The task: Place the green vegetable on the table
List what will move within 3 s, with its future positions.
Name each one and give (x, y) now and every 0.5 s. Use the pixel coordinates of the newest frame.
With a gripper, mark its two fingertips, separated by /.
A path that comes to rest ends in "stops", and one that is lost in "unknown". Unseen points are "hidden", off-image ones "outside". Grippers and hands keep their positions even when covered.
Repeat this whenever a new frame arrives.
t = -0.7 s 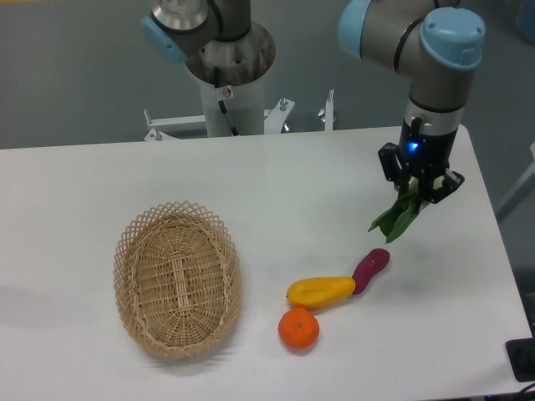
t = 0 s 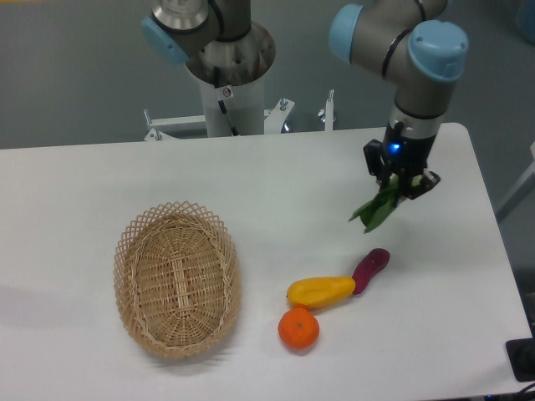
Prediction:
green bok choy: (385, 201) (370, 200) (359, 214) (358, 227) stops
gripper: (397, 204)/(382, 194) (382, 201)/(370, 189) (367, 217)/(355, 205) (382, 223)/(353, 194) (418, 220)/(384, 190) (454, 211)/(412, 181) (471, 235)/(420, 209)

